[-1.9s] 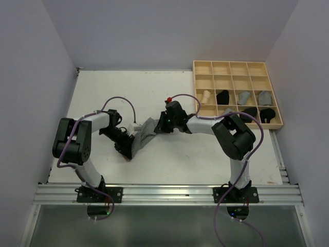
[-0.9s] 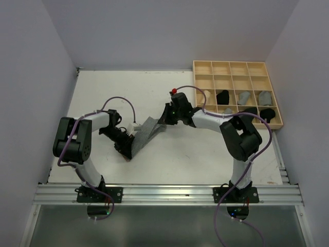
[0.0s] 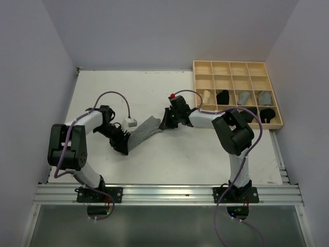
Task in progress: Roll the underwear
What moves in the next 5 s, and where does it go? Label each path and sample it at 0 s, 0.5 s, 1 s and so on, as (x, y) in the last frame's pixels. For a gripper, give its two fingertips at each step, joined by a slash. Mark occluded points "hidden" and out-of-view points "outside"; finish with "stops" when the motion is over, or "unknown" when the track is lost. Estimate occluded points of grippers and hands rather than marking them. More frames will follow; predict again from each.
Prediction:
gray striped underwear: (142, 133) (141, 132) (139, 130) (137, 129) (137, 129) (140, 132) (144, 135) stops
robot's left gripper: (126, 150)/(128, 153) (116, 129)/(120, 134) (102, 109)/(114, 118) (93, 103)/(105, 106) (90, 104)/(104, 108) (89, 106)/(103, 110) (92, 106)/(105, 113) (93, 108)/(105, 114) (94, 109)/(106, 115) stops
robot's right gripper: (160, 127)/(160, 127) (157, 122)/(158, 122) (152, 104)/(159, 104) (127, 131)/(132, 132) (122, 135)/(125, 137) (129, 140)/(133, 142) (127, 141)/(135, 145) (130, 128)/(139, 132) (131, 130)/(139, 134) (130, 112)/(140, 115) (131, 112)/(140, 115)

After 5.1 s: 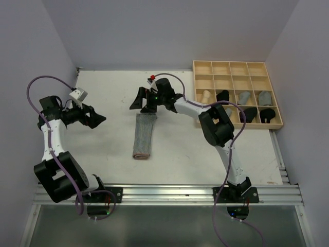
robot's left gripper: (94, 109)/(105, 117) (106, 123)/(111, 136) (130, 153)/(130, 160) (133, 150)/(132, 159) (139, 152)/(136, 161) (139, 154)/(138, 156) (139, 157)/(138, 158) (142, 152)/(142, 153) (142, 150)/(142, 151) (141, 159)/(141, 160) (141, 161)/(141, 161)
robot's right gripper: (130, 108)/(141, 111) (132, 138)/(139, 138) (137, 147)/(140, 148) (137, 144)/(139, 145) (139, 149)/(139, 149) (138, 148)/(138, 148) (144, 122)/(158, 120) (169, 126)/(184, 120) (165, 150)/(172, 137) (148, 168)/(150, 152) (143, 171)/(143, 156)

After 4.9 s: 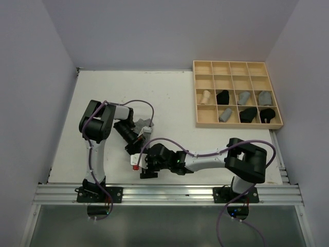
gray striped underwear: (143, 140) (143, 140) (143, 140) (142, 136) (142, 136) (143, 135) (145, 134) (146, 134) (146, 134) (145, 136) (145, 137)
robot's left gripper: (141, 161)/(141, 161) (141, 161)/(141, 161) (134, 133)/(133, 137) (114, 133)/(115, 139) (126, 149)/(126, 159) (133, 146)/(131, 155) (134, 149)/(134, 150) (136, 149)/(136, 150) (140, 149)/(140, 149) (140, 152)/(140, 152) (140, 152)/(140, 152)
robot's right gripper: (144, 171)/(143, 155) (142, 164)/(142, 162) (141, 161)/(141, 160) (138, 153)/(138, 153) (136, 152)/(136, 152) (135, 151)/(136, 151) (135, 151)/(135, 151) (154, 121)/(158, 120) (159, 149)/(162, 143) (144, 160)/(146, 150) (142, 158)/(144, 148)

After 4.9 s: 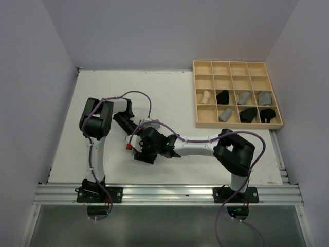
gray striped underwear: (145, 137) (144, 136) (141, 136) (140, 135) (140, 132) (141, 132) (142, 134) (143, 137) (143, 141) (141, 143) (139, 145)
robot's left gripper: (140, 152)/(140, 152) (139, 149)/(139, 150) (110, 116)/(112, 124) (126, 144)/(125, 158) (133, 141)/(132, 151) (135, 144)/(134, 150) (136, 145)/(135, 150) (140, 145)/(139, 148) (141, 152)/(140, 153) stops
robot's right gripper: (143, 159)/(145, 148) (141, 152)/(141, 151) (141, 150)/(141, 149) (138, 148)/(138, 148) (137, 147)/(137, 147) (137, 147)/(138, 147) (151, 134)/(154, 134) (166, 132)/(170, 129) (151, 154)/(154, 145) (140, 161)/(141, 150) (142, 157)/(142, 155)

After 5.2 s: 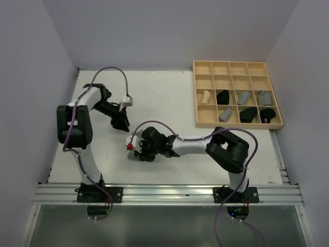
gray striped underwear: (138, 146) (134, 144) (134, 144) (136, 141) (140, 139) (142, 141) (140, 143) (138, 145) (132, 147) (126, 149) (126, 148)
robot's left gripper: (130, 125)/(130, 131) (117, 138)/(118, 149) (131, 147)/(129, 158) (134, 150)/(133, 152) (137, 149)/(137, 151) (142, 146)/(142, 148) (141, 150)/(141, 151) (140, 151)/(140, 152) (122, 127)/(121, 135) (112, 143)/(114, 156) (119, 149)/(118, 163)
robot's right gripper: (141, 159)/(141, 156) (135, 156)/(136, 154) (135, 155)/(135, 154) (136, 154)/(136, 153) (149, 134)/(153, 130) (154, 145)/(158, 137) (146, 158)/(148, 146) (142, 154)/(143, 151) (137, 154)/(137, 151) (131, 154)/(133, 152) (131, 153)/(132, 154)

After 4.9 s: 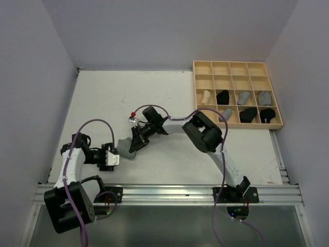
gray striped underwear: (126, 148) (126, 148) (128, 147) (129, 150) (132, 150) hidden hidden (132, 153) (131, 149) stops
robot's left gripper: (117, 150)/(117, 164) (123, 147)/(121, 158) (125, 148)/(124, 154) (127, 149)/(126, 153) (131, 149)/(130, 151) (132, 150)/(131, 152) (132, 151)/(132, 153) (133, 150)/(132, 153) (117, 131)/(118, 138) (121, 141)/(121, 153) (127, 143)/(127, 150)
robot's right gripper: (131, 153)/(132, 153) (130, 153)/(131, 154) (132, 150)/(134, 151) (152, 131)/(156, 129) (138, 160)/(141, 148) (133, 167)/(132, 154) (135, 158)/(135, 146) (137, 155)/(137, 150) (134, 152)/(134, 149) stops

